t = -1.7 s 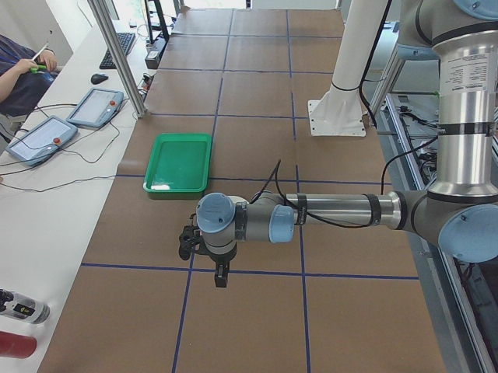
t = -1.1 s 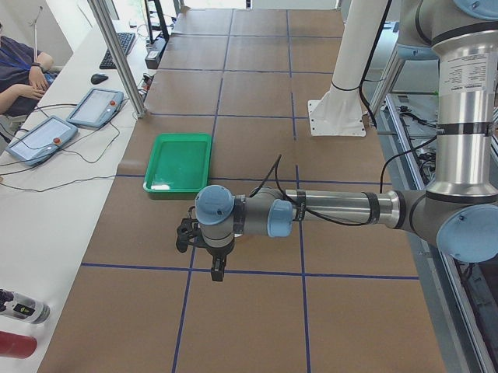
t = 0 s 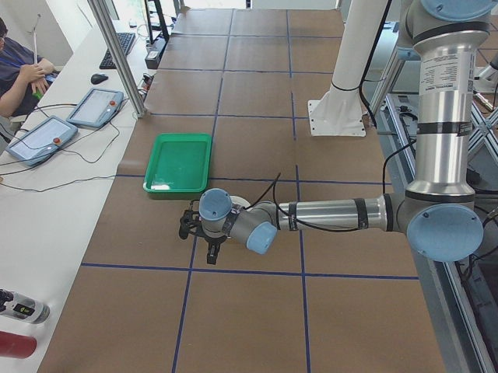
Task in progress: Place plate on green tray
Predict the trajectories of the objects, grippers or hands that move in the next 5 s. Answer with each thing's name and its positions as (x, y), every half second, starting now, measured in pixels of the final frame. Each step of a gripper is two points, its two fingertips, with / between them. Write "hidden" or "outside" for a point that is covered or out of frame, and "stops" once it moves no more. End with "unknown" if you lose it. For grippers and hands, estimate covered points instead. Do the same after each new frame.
white plate with yellow utensil: (233, 217) (233, 217) (233, 217) (233, 217) (233, 217) (234, 212) (233, 195) (221, 176) (195, 164) (182, 158) (178, 158)
black robot gripper: (211, 264)/(212, 258) (212, 258)/(214, 252) (213, 252)/(215, 245) (214, 247)/(216, 242) (215, 245)/(216, 242) (218, 241)/(219, 238) (220, 224)/(221, 221) (209, 203)/(210, 200) (183, 188)/(183, 185) (172, 178)/(173, 175) (171, 175)/(172, 171)

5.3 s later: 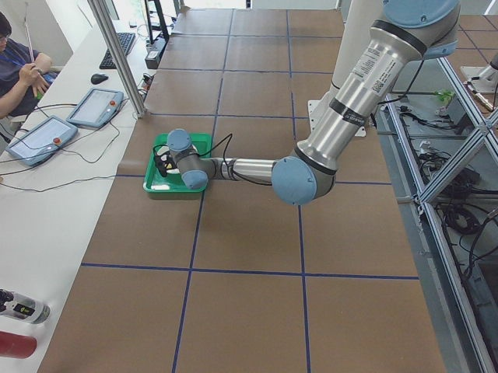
black robot gripper: (171, 176)/(173, 171) (176, 169)/(177, 165) (180, 163)/(181, 158) (183, 159)/(184, 154) (178, 166)/(181, 162) (193, 216)/(195, 210) (209, 266)/(210, 259) (216, 281)/(218, 274) (217, 288)/(219, 281) (217, 295)/(219, 289) (218, 297)/(220, 291)

